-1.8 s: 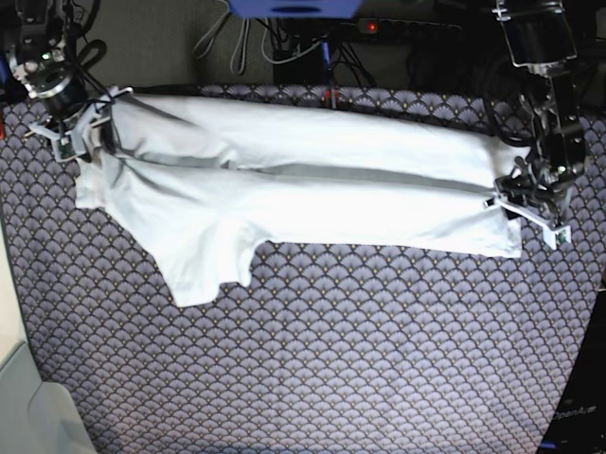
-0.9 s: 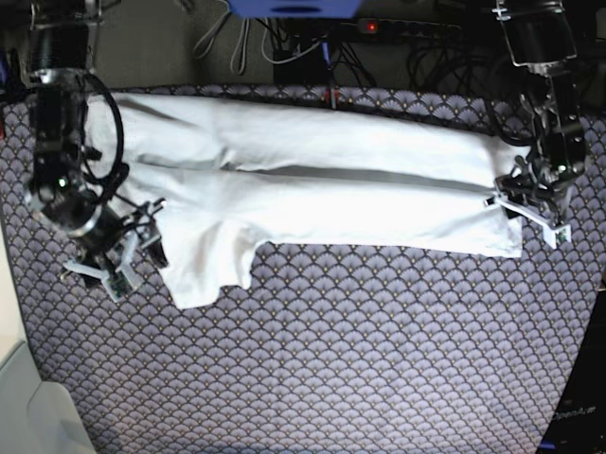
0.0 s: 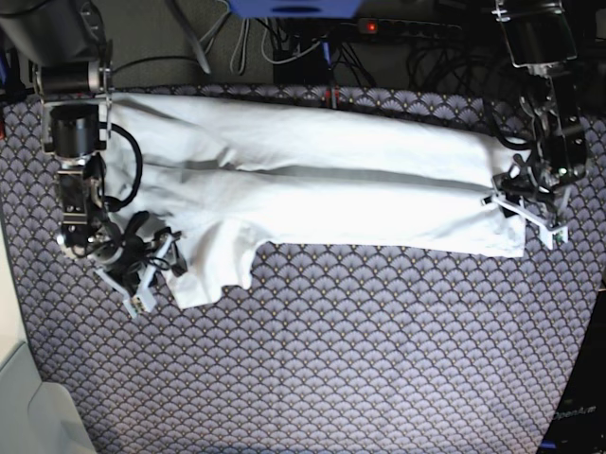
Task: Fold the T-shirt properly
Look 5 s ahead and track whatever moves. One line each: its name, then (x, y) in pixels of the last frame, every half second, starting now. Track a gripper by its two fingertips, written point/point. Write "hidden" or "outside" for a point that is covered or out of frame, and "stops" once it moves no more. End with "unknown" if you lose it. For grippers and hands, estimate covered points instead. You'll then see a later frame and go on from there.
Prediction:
white T-shirt: (282, 184) (282, 184) (282, 183) (285, 178) (288, 174) stops
robot's left gripper: (521, 201)/(500, 208) (520, 201)/(499, 208) (520, 200)/(499, 207) (521, 201)/(500, 208) (522, 200)/(501, 207) (524, 199)/(503, 206) (524, 196)/(503, 203) (517, 197)/(495, 202) (522, 199)/(500, 204) (525, 213)/(496, 217) (521, 210)/(489, 216)
robot's right gripper: (184, 268)/(159, 278) (183, 267)/(166, 274) (173, 258)/(171, 259) (141, 220)/(139, 221) (148, 152)/(146, 153) (156, 142)/(154, 143) (152, 138)/(123, 151) (117, 157)/(87, 167) (191, 136)/(163, 151) (194, 133)/(167, 148) (194, 133)/(167, 147)

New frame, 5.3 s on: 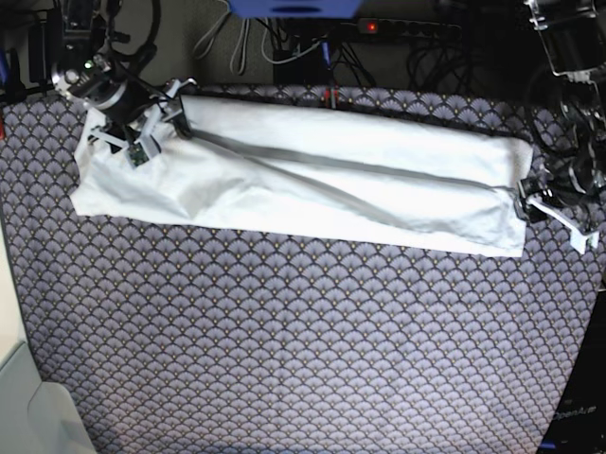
white T-shirt: (289, 173) (289, 173) (289, 173) (289, 173) (289, 173) (288, 173) (281, 173) (265, 173) (231, 169) stops
robot's left gripper: (546, 205)/(517, 213) (522, 215)/(492, 220) (524, 207)/(495, 214) (518, 207)/(487, 209) (502, 207)/(482, 209) (491, 208)/(484, 209) (482, 219)/(476, 219) (413, 239)/(406, 241) (293, 203)/(286, 205) (285, 222)/(279, 225) (255, 198)/(247, 199)
robot's right gripper: (189, 133)/(162, 148) (189, 134)/(162, 148) (185, 140)/(158, 155) (185, 145)/(158, 160) stops

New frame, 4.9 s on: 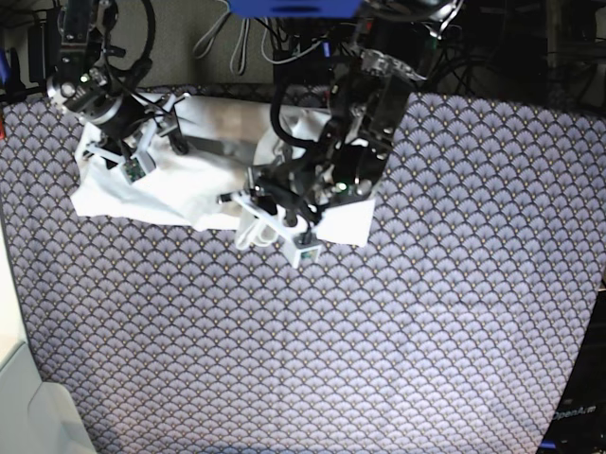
robot's left gripper: (255, 198)/(248, 199) (262, 196)/(226, 201) (296, 215)/(277, 225) (223, 179)/(222, 179) (267, 203)/(266, 203) (360, 196)/(359, 197) (375, 189)/(362, 199) (378, 187)/(358, 202) stops
robot's right gripper: (185, 149)/(158, 164) (185, 149)/(158, 164) (184, 149)/(157, 164) (184, 150)/(157, 165) (184, 151)/(157, 166) (160, 179)/(130, 196) (131, 181)/(92, 194) (78, 182)/(41, 182) (87, 166)/(48, 160) (104, 160)/(66, 154) (128, 170)/(90, 165)

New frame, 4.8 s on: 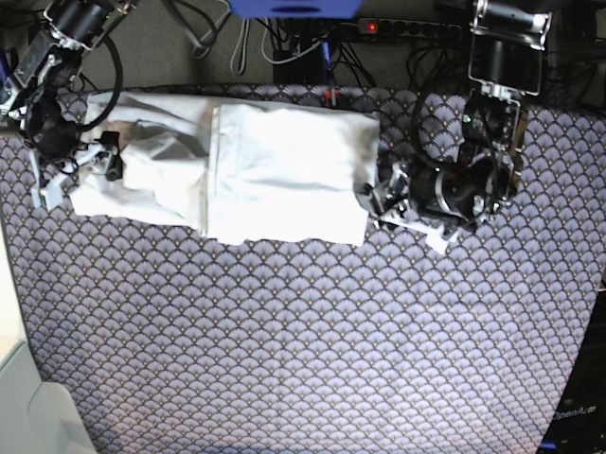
white T-shirt: (227, 168) (227, 168) (227, 168) (227, 168) (230, 170) (234, 172) (228, 170) (227, 168) (256, 173) (273, 175) (256, 175)
robot's left gripper: (379, 188)/(359, 203) (379, 188)/(359, 203) (380, 188)/(359, 203) (379, 189)/(359, 204) (379, 189)/(359, 204) (379, 189)/(359, 204) (373, 191)/(366, 196) (369, 190)/(368, 191) (365, 178)/(364, 179) stops
robot's right gripper: (124, 168)/(85, 163) (135, 174)/(99, 167) (137, 173)/(101, 166) (140, 169)/(101, 166) (149, 172)/(114, 171) (138, 166)/(130, 166) (132, 167)/(128, 167) (123, 170)/(118, 171) (179, 174)/(174, 177) (214, 175)/(209, 178) (190, 188)/(186, 192)

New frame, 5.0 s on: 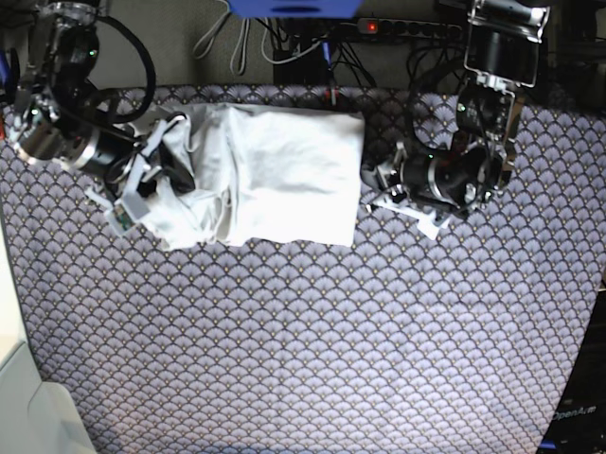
white T-shirt: (256, 175) (269, 177) (284, 177) (292, 177) (294, 176) (295, 176) (295, 176) (298, 171) stops
robot's left gripper: (363, 178)/(362, 179) (364, 178)/(363, 179) (364, 175)/(363, 175) (361, 190)/(360, 191) (361, 190)/(360, 191) (368, 189)/(367, 190) (382, 192)/(381, 192) (383, 189)/(382, 190) (400, 189)/(399, 190) (467, 208)/(467, 209) (465, 195)/(464, 196)
robot's right gripper: (190, 188)/(186, 192) (216, 197)/(211, 201) (269, 193)/(264, 197) (294, 191)/(289, 195) (307, 191)/(292, 204) (344, 181)/(331, 197) (337, 179)/(308, 212) (373, 167)/(347, 205) (295, 204)/(261, 235) (287, 188)/(256, 218) (316, 199)/(296, 237)

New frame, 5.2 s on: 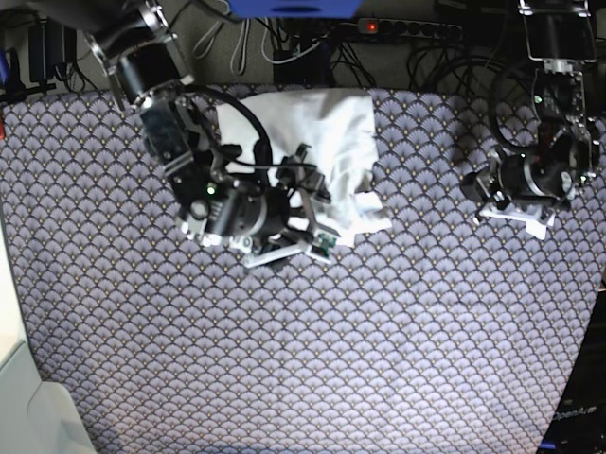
white T-shirt: (301, 168) (300, 172) (296, 177) (293, 181) (293, 180) (296, 177) (299, 173) stops
robot's left gripper: (464, 195)/(463, 196) (456, 203)/(456, 204) (456, 203)/(456, 204) (447, 202)/(446, 202) (449, 202)/(448, 203) (449, 203)/(448, 204) (449, 203)/(448, 204) (438, 214)/(437, 215) (412, 221)/(412, 222) (388, 202)/(382, 217) (382, 189)/(374, 205)
robot's right gripper: (322, 198)/(304, 236) (315, 220)/(310, 230) (309, 230)/(307, 235) (292, 232)/(289, 236) (317, 209)/(315, 214) (317, 211)/(315, 216) (312, 213)/(309, 221) (306, 238)/(282, 276) (273, 190)/(267, 198) (271, 185)/(265, 192) (271, 185)/(265, 192)

